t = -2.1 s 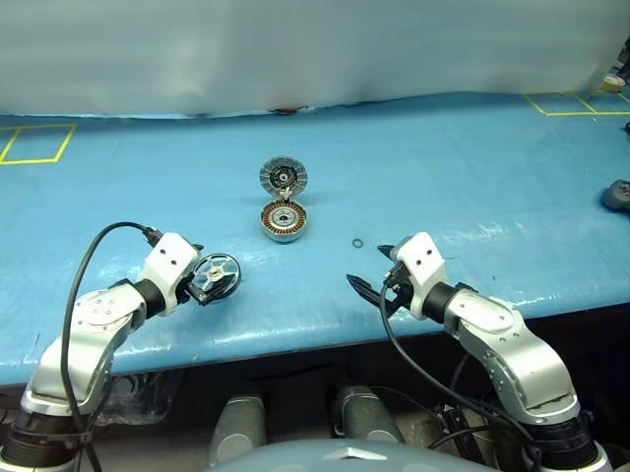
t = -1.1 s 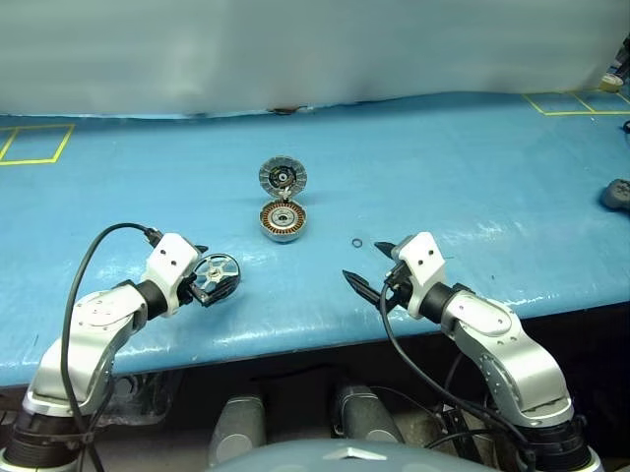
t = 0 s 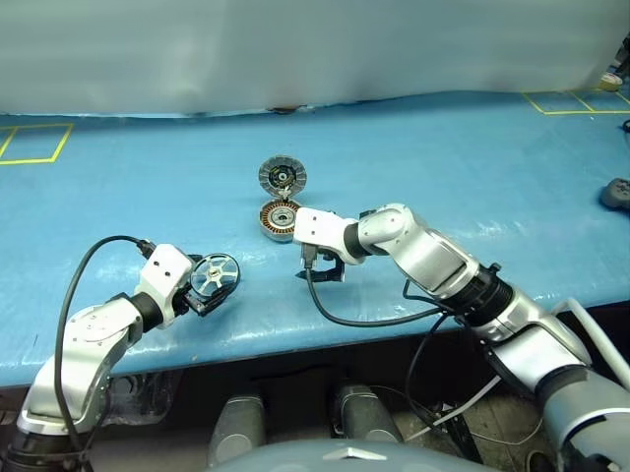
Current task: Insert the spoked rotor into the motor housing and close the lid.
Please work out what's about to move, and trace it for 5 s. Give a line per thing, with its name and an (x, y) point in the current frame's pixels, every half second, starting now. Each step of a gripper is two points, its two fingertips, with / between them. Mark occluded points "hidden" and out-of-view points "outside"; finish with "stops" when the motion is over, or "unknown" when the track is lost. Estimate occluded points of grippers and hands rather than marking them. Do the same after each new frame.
motor housing with copper coils: (282, 220) (282, 220) (282, 220) (278, 220) (276, 221) (276, 221) (277, 222) (283, 228) (294, 258) (297, 269) (294, 270)
round finned motor lid: (282, 177) (282, 177) (282, 177) (277, 176) (275, 176) (275, 176) (278, 178) (286, 183) (295, 209) (295, 220) (289, 223)
left gripper: (203, 257)/(235, 284) (200, 271)/(234, 297) (196, 277)/(231, 302) (192, 280)/(229, 303) (189, 285)/(228, 306) (190, 283)/(229, 303) (192, 279)/(231, 300) (198, 275)/(236, 297) (201, 271)/(238, 294) stops
right gripper: (295, 275)/(313, 239) (298, 265)/(307, 226) (290, 253)/(297, 213) (282, 248)/(288, 208) (281, 248)/(286, 208) (279, 240)/(284, 214) (280, 238)/(284, 215) (286, 244)/(291, 221) (298, 273)/(302, 249) (301, 283)/(305, 259) (305, 300)/(306, 258)

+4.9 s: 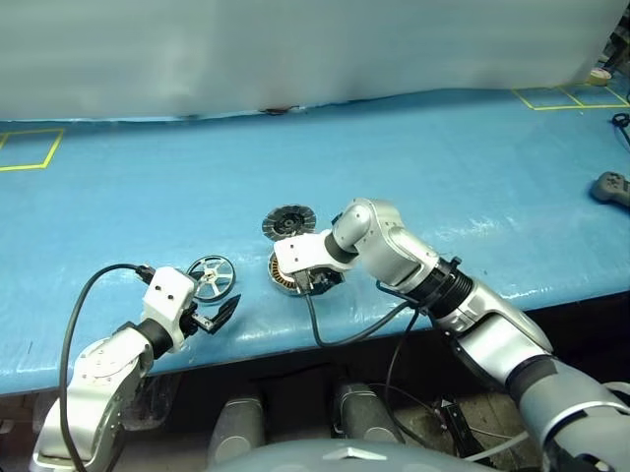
small black ring washer: hidden hidden hidden (356, 243) hidden hidden hidden hidden (317, 227) (299, 247) (292, 261)
left gripper: (205, 271)/(241, 294) (217, 266)/(251, 291) (232, 260)/(263, 288) (243, 257)/(272, 287) (256, 255)/(283, 288) (259, 256)/(288, 288) (258, 256)/(288, 288) (257, 255)/(287, 287) (255, 256)/(286, 287) (249, 259)/(281, 288) (249, 260)/(281, 289)
right gripper: (299, 287)/(303, 263) (311, 280)/(321, 240) (318, 256)/(339, 217) (336, 234)/(371, 220) (340, 236)/(373, 228) (341, 238)/(370, 235) (350, 242)/(359, 241) (349, 238)/(354, 237) (316, 227)/(321, 226) (298, 246)/(303, 244) (291, 262)/(295, 259)

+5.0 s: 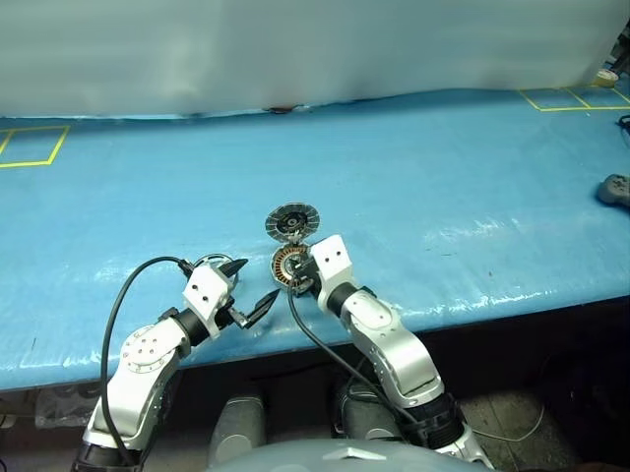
right gripper: (291, 262)/(295, 259) (293, 263)/(297, 260) (295, 265)/(299, 262) (295, 265)/(299, 262) (297, 265)/(304, 261) (299, 243)/(305, 240) (294, 263)/(298, 259) stops

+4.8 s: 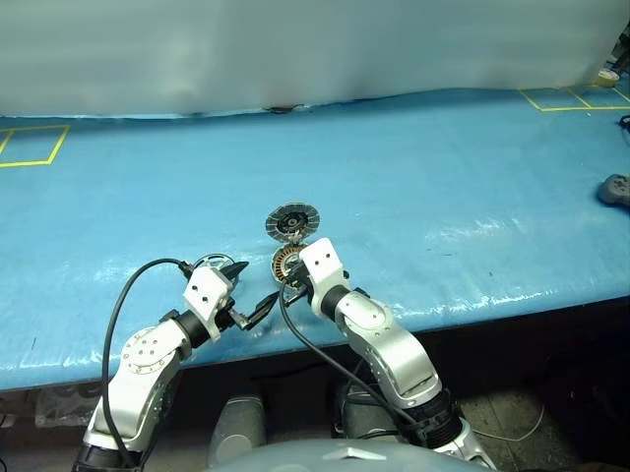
left gripper: (249, 262)/(280, 291) (249, 262)/(280, 291) (231, 251)/(264, 280) (215, 242)/(246, 274) (210, 242)/(226, 282) (215, 245)/(209, 284) (221, 253)/(199, 291) (225, 258)/(202, 292) (227, 251)/(208, 286) stops
right gripper: (288, 272)/(292, 268) (301, 258)/(305, 255) (306, 265)/(309, 261) (294, 267)/(297, 263) (297, 285)/(300, 281) (298, 292)/(301, 289) (298, 292)/(301, 288) (301, 292)/(304, 288) (302, 295)/(305, 292) stops

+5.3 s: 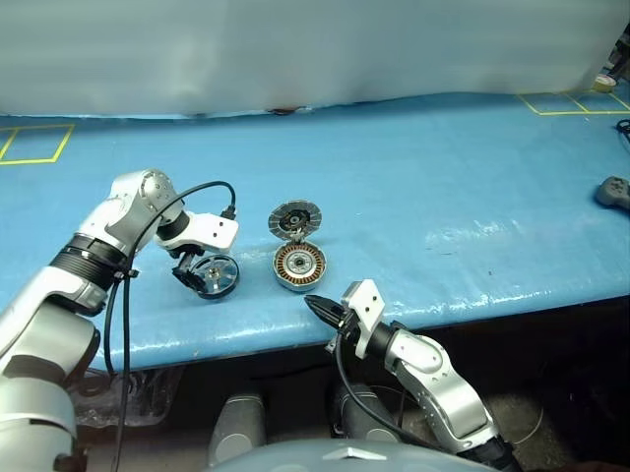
spoked rotor: (214, 276) (214, 275) (213, 275) (213, 277) (214, 279) (216, 280) (234, 276) (286, 258) (303, 253) (298, 249) (295, 248)
left gripper: (225, 254)/(206, 290) (225, 250)/(212, 282) (224, 258)/(208, 290) (223, 262)/(210, 291) (222, 265)/(212, 289) (223, 266)/(214, 286) (238, 262)/(229, 283) (287, 244)/(281, 267) (302, 240)/(299, 263) (297, 236)/(294, 258) (292, 234)/(290, 255)
right gripper: (304, 299)/(306, 295) (304, 298)/(306, 294) (305, 299)/(308, 296) (306, 300)/(309, 297) (306, 301)/(309, 297) (306, 300)/(309, 296) (309, 296)/(312, 293) (321, 289)/(323, 286) (324, 279)/(327, 276) (325, 285)/(328, 282) (327, 289)/(330, 287)

